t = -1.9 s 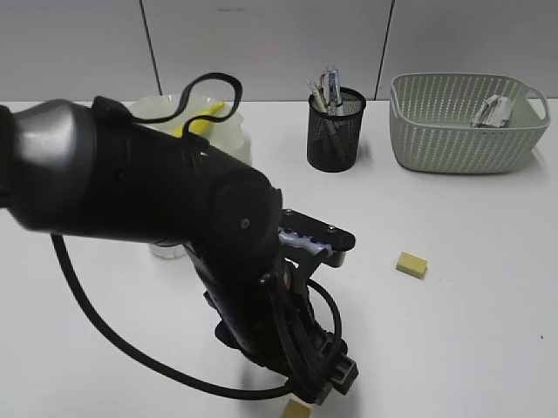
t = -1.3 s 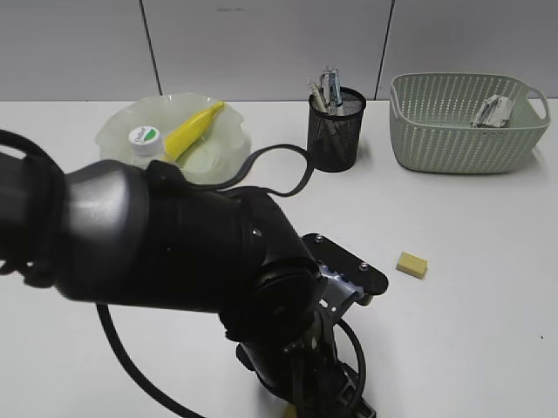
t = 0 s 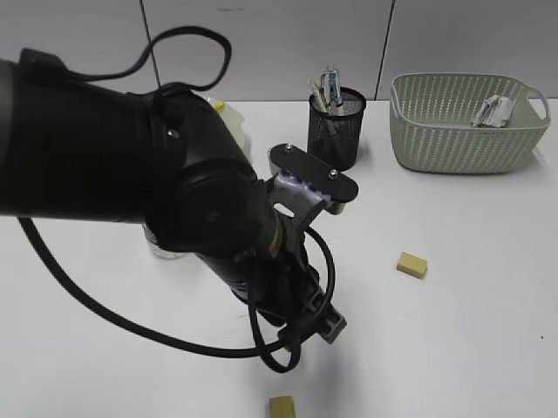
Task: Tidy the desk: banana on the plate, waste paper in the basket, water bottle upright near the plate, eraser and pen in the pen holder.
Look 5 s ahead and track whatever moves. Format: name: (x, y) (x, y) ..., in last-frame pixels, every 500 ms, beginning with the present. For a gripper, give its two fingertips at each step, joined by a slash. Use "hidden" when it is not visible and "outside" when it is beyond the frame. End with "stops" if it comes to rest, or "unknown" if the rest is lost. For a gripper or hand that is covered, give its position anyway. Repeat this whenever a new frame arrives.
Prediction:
yellow eraser: (282, 411) hidden (282, 411) (283, 407) (286, 399) (318, 260) (362, 103) hidden hidden hidden hidden
robot's left gripper: (285, 295)/(298, 306) (246, 356)/outside (257, 367)/outside (261, 380)/outside (277, 396)/outside (314, 311)/(331, 339) (341, 39)/(362, 48) (345, 73)/(362, 81) (330, 57)/(348, 65) (314, 56)/(345, 69) (274, 49)/(297, 58)

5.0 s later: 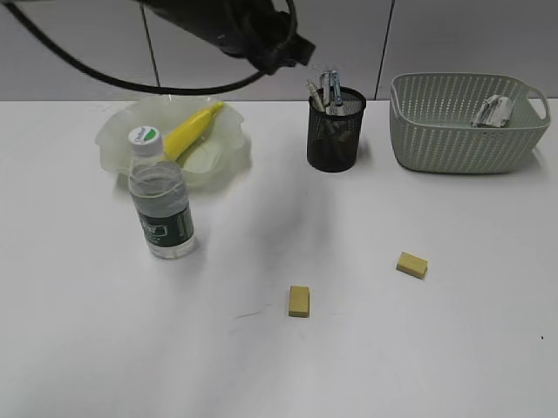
robot's left gripper: (274, 49)/(297, 58) outside/(10, 213) outside stops
robot's right gripper: outside outside outside outside (472, 187)/(503, 175) (405, 279)/(431, 262) (402, 209)/(416, 203) (378, 80)/(393, 74) (332, 91)/(347, 85) (373, 80)/(401, 70) outside

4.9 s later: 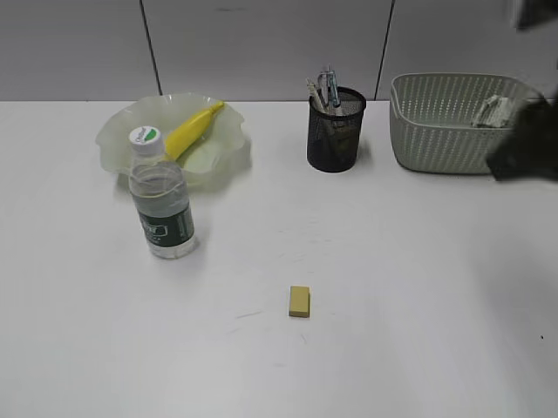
yellow eraser: (299, 301) (299, 301) (299, 301) hidden hidden hidden (351, 49) (343, 106) hidden hidden hidden
robot's left gripper: outside outside (60, 183)/(80, 198) (281, 226)/(316, 257) (280, 294)/(312, 327) (310, 269)/(321, 279) (345, 47)/(358, 52) (323, 62)/(351, 73) (291, 37)/(318, 47) (61, 41)/(96, 58) outside
robot's right gripper: (504, 175)/(531, 162) outside outside stops

